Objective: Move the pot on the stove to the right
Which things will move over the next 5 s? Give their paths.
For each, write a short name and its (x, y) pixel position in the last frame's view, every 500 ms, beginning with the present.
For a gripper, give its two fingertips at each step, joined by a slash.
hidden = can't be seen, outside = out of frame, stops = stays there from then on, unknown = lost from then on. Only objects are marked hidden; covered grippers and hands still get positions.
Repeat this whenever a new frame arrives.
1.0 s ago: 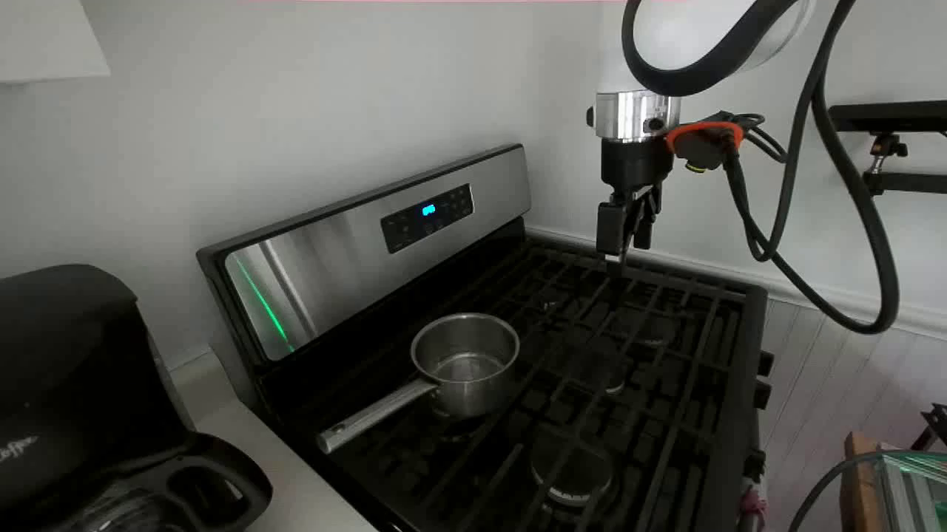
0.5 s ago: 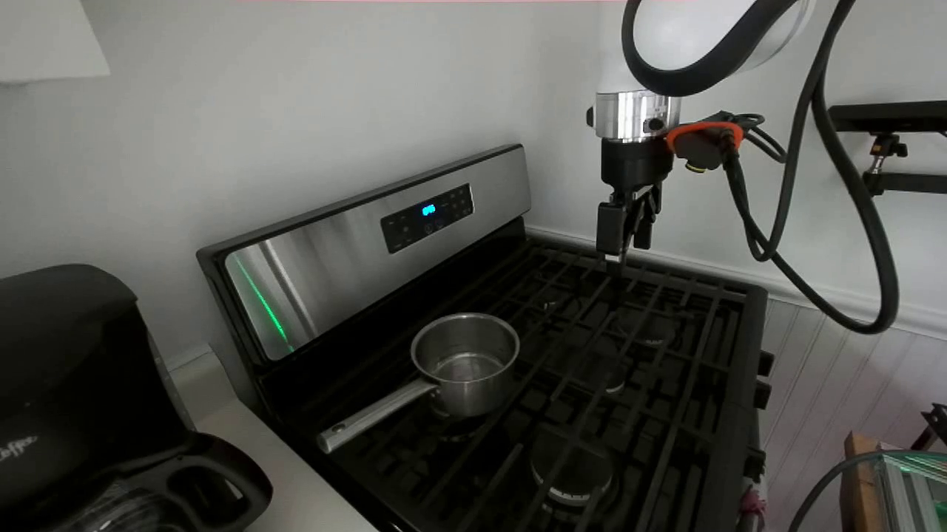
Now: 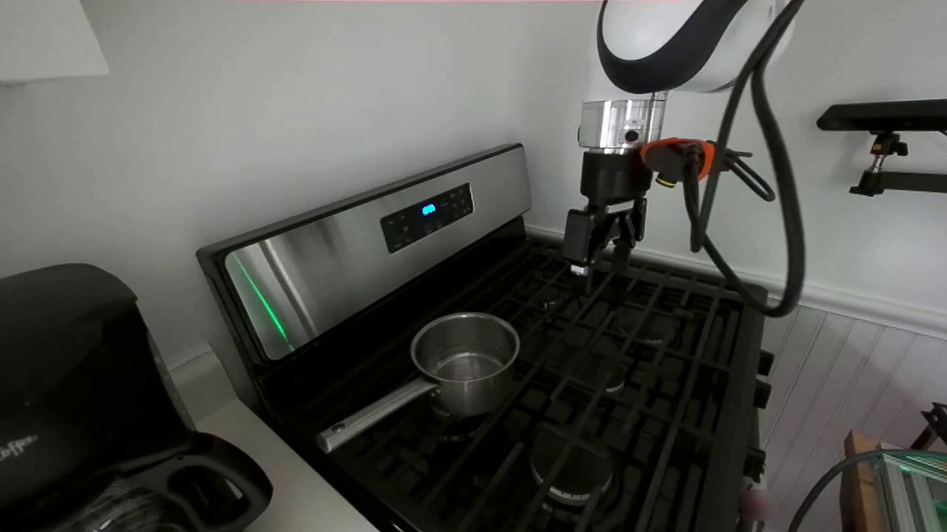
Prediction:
steel saucepan with long handle: (450, 372) (450, 372) (450, 372) (450, 372) (443, 369) (434, 360) (435, 355) (458, 328) (481, 315) (504, 307) (525, 294)
gripper: (621, 274)/(586, 291) (563, 304)/(516, 316) (531, 316)/(482, 326) (519, 330)/(478, 340) (503, 337)/(487, 341) (495, 338)/(491, 339) (496, 337)/(492, 338) (514, 317)/(511, 318) (547, 294)/(544, 294) (567, 289)/(564, 289) (577, 293)/(574, 293)

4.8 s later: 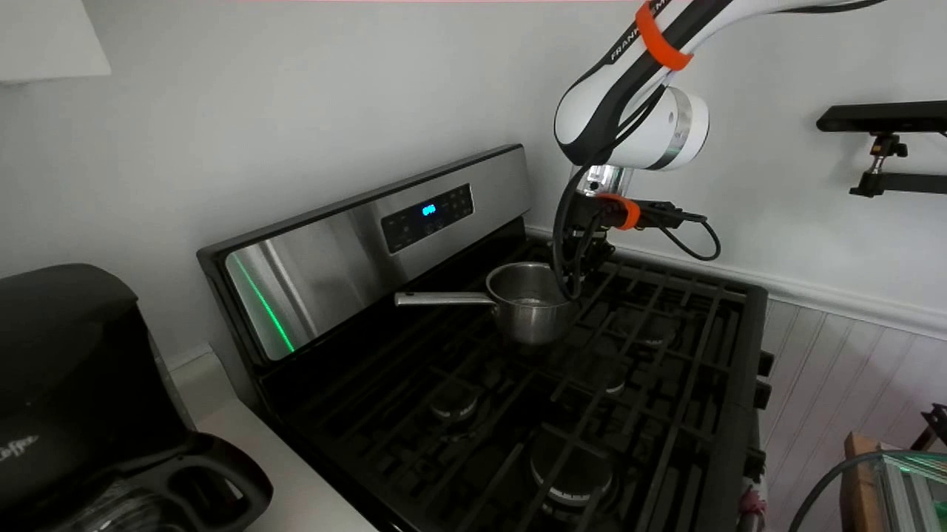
steel saucepan with long handle: (518, 301) (536, 283) (551, 270) stops
gripper: (570, 294)/(567, 294) (585, 276)/(582, 276) (595, 257)/(592, 258) (596, 258)/(594, 259) (592, 261)/(590, 262) (590, 260)/(588, 261) (589, 257)/(585, 257) (593, 244)/(574, 248) (603, 221)/(572, 223) (618, 213)/(584, 215) (634, 208)/(599, 210)

